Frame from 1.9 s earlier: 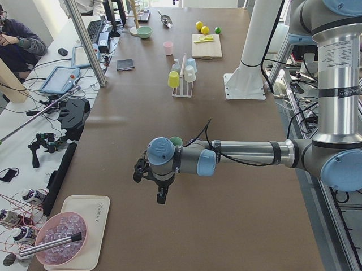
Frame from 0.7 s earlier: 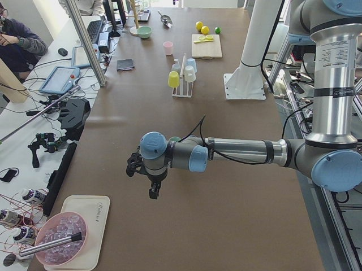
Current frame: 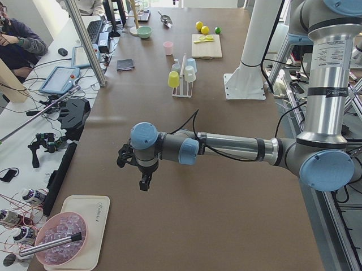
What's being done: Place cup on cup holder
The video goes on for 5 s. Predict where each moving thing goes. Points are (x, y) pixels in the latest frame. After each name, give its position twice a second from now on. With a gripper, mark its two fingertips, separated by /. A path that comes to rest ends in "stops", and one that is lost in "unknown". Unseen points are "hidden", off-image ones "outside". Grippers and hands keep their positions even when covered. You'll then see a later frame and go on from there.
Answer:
robot's left gripper: (147, 187)/(153, 168) (137, 168)/(143, 150) (136, 153)/(142, 136) (134, 149)/(141, 133) (141, 147)/(148, 132) (148, 143)/(153, 129) (149, 146)/(153, 133) (152, 151)/(157, 139) (159, 153)/(163, 140) (162, 151)/(165, 138) (167, 151)/(170, 139)
robot's right gripper: (173, 7)/(176, 3) (173, 7)/(176, 3) (170, 9)/(173, 5) (165, 12)/(167, 7) (164, 21)/(164, 14) (163, 22)/(160, 15) (163, 27)/(158, 21) (161, 37)/(153, 32) (166, 43)/(156, 40) (169, 46)/(158, 45) (169, 48)/(158, 48)

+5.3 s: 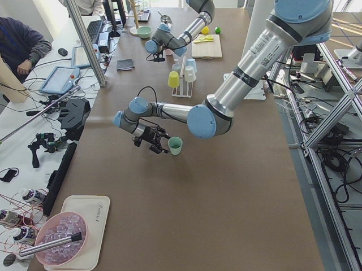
green cup: (175, 146) (175, 146) (175, 146) (175, 146) (176, 146) (176, 146) (170, 139) (165, 132) (159, 126) (153, 118) (146, 109)
robot's left gripper: (168, 152)/(171, 140) (170, 155)/(173, 142) (171, 155)/(174, 142) (172, 155)/(175, 142) (173, 155)/(176, 143) (174, 153)/(176, 144) (174, 151)/(176, 142) (167, 146)/(169, 137) (157, 135)/(159, 125) (145, 121)/(148, 111) (138, 114)/(141, 103)
robot's right gripper: (169, 48)/(158, 49) (166, 44)/(155, 45) (166, 43)/(156, 44) (170, 47)/(161, 45) (168, 47)/(160, 44) (170, 50)/(162, 48) (172, 53)/(164, 51) (172, 52)/(165, 51) (169, 48)/(163, 47) (163, 37)/(156, 36) (153, 29)/(147, 27)

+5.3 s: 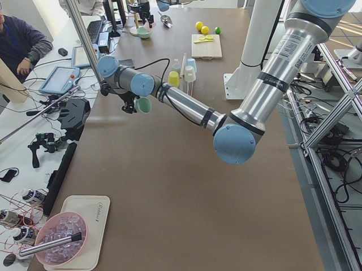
green cup: (143, 105) hidden hidden hidden hidden (173, 49) (180, 52) (191, 56) (193, 58) (192, 61) (192, 64)
pink cup: (148, 26) (145, 26) (143, 28) (144, 34) (148, 36) (152, 37) (154, 40) (156, 43) (162, 47) (168, 50) (174, 54)
robot's left gripper: (135, 112)/(139, 101) (133, 103)/(138, 92) (132, 95)/(138, 84) (129, 82)/(137, 72) (140, 63)/(150, 56) (165, 49)/(176, 44) (179, 54)/(190, 51) (187, 55)/(197, 53) (189, 59)/(199, 58) (188, 61)/(198, 60) (186, 63)/(196, 61)
robot's right gripper: (150, 29)/(145, 27) (146, 29)/(141, 27) (142, 30)/(137, 28) (142, 35)/(137, 33) (146, 36)/(141, 34) (152, 37)/(147, 36) (154, 39)/(149, 39) (156, 40)/(150, 40) (161, 49)/(154, 49) (170, 53)/(162, 51) (178, 55)/(170, 52)

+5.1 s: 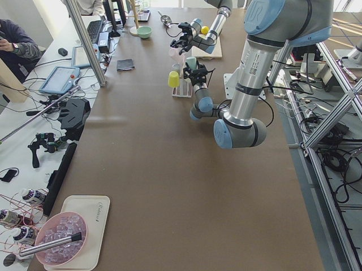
green cup: (192, 64) (190, 65) (190, 66) (190, 66) (190, 68) (190, 72) (189, 77) (189, 80) stops
pink cup: (176, 55) (175, 55) (174, 56) (176, 60) stops
robot's left gripper: (186, 64)/(196, 62) (185, 64)/(194, 62) (184, 64)/(194, 62) (185, 65)/(194, 63) (185, 65)/(194, 63) (183, 66)/(197, 63) (183, 66)/(197, 63) (178, 65)/(191, 63) (159, 66)/(172, 63) (139, 82)/(151, 77) (132, 107)/(142, 100)
robot's right gripper: (178, 54)/(169, 52) (176, 55)/(168, 52) (176, 56)/(168, 52) (177, 54)/(166, 50) (174, 49)/(163, 46) (169, 42)/(161, 40) (169, 31)/(164, 29) (168, 20)/(169, 16) (169, 9)/(173, 5) (168, 3)/outside (170, 4)/outside

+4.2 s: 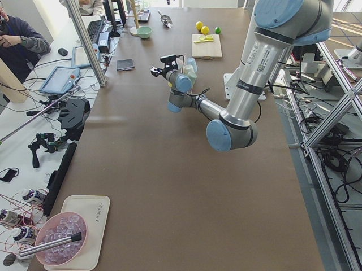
robot's left gripper: (151, 69)/(164, 66) (136, 90)/(147, 84) (133, 116)/(143, 108) (135, 152)/(142, 139) (146, 183)/(151, 166) (149, 185)/(151, 166) (148, 184)/(151, 165) (150, 186)/(152, 167) (149, 192)/(151, 173) stops
robot's right gripper: (168, 6)/(173, 2) (169, 4)/outside (170, 4)/outside (171, 4)/outside (171, 4)/(176, 0) (174, 3)/outside stops

